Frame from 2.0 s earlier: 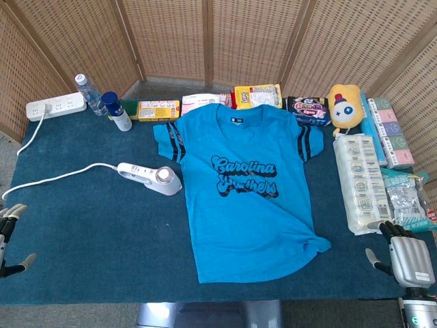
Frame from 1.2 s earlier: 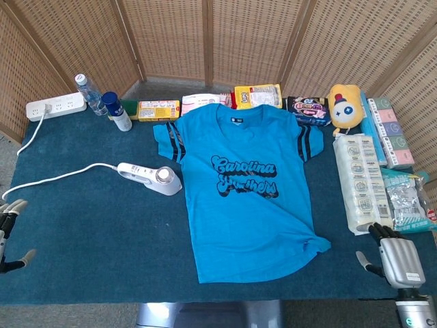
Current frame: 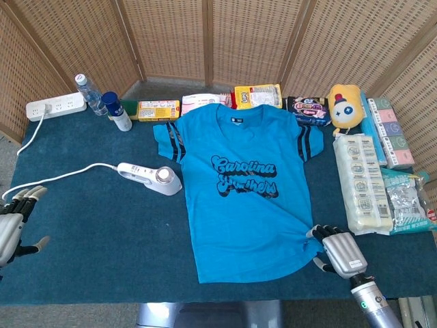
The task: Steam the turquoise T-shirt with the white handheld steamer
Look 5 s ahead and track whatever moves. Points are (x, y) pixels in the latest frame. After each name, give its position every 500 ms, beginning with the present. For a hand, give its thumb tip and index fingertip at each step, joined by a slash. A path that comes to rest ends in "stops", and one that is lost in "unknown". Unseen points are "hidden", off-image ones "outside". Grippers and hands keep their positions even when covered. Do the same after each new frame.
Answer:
left robot hand: (49, 237)/(46, 189) (50, 238)/(48, 189) (49, 236)/(47, 188) (48, 236)/(46, 189) (47, 238)/(45, 190) (50, 237)/(49, 189) (56, 233)/(57, 185) (69, 222)/(73, 176) (96, 199)/(107, 162) (121, 185)/(134, 153) (133, 181)/(149, 151)
right robot hand: (314, 258)/(307, 236) (306, 252)/(301, 236) (312, 253)/(307, 242) (321, 253)/(312, 243) (318, 246)/(311, 240) (309, 244)/(308, 239) (305, 242)/(303, 235) (304, 243)/(303, 235) (307, 241)/(306, 234) (310, 240)/(310, 233) (314, 238)/(313, 230)

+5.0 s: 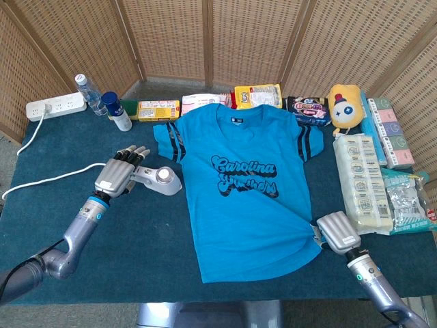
white handheld steamer: (152, 178) (152, 178) (152, 178) (152, 178) (151, 178) (154, 177) (189, 187) (218, 199) (227, 214) (227, 223) (220, 211)
left robot hand: (134, 181)/(150, 151) (139, 178)/(155, 146) (146, 176)/(163, 141) (145, 176)/(156, 162) (143, 177)/(152, 165) (145, 177)/(155, 164) (179, 187)/(190, 175) (208, 198)/(221, 187) (219, 212)/(232, 201) (219, 221)/(235, 211) (211, 209)/(225, 198)
right robot hand: (314, 238)/(313, 230) (318, 236)/(318, 228) (322, 235)/(321, 227) (323, 235)/(323, 226) (323, 234)/(323, 225) (323, 233)/(322, 224) (318, 236)/(319, 228) (313, 242)/(314, 233) (308, 246)/(307, 236) stops

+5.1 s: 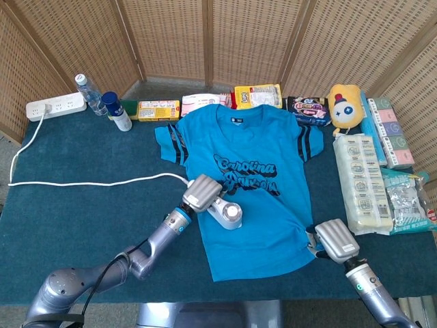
white handheld steamer: (218, 207) (219, 203) (237, 215) (252, 228) (243, 232) (221, 222) (214, 209) (224, 206) (239, 211) (215, 197) (174, 184)
left robot hand: (209, 205)/(223, 195) (210, 202)/(223, 190) (228, 213)/(242, 202) (243, 225)/(258, 215) (235, 229)/(251, 219) (213, 219)/(228, 209) (205, 207)/(218, 196) (214, 204)/(227, 194) (230, 209)/(244, 199) (205, 196)/(217, 184) (163, 183)/(173, 171)

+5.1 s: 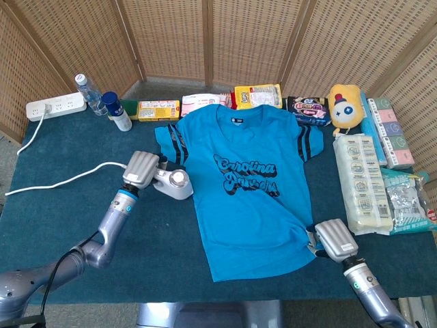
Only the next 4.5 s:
white handheld steamer: (165, 181) (154, 176) stops
left robot hand: (154, 180)/(163, 168) (144, 176)/(153, 163) (147, 177)/(158, 157) (148, 178)/(161, 144) (147, 179)/(157, 140) (147, 180)/(154, 143) (128, 192)/(131, 151) (80, 222)/(81, 177) (38, 245)/(30, 198) (21, 260)/(12, 212)
right robot hand: (308, 245)/(309, 235) (307, 244)/(308, 234) (307, 244)/(309, 234) (307, 243)/(308, 233) (306, 243)/(306, 232) (305, 243)/(305, 232) (309, 250)/(299, 222) (321, 251)/(313, 215) (341, 244)/(339, 217) (355, 245)/(356, 225)

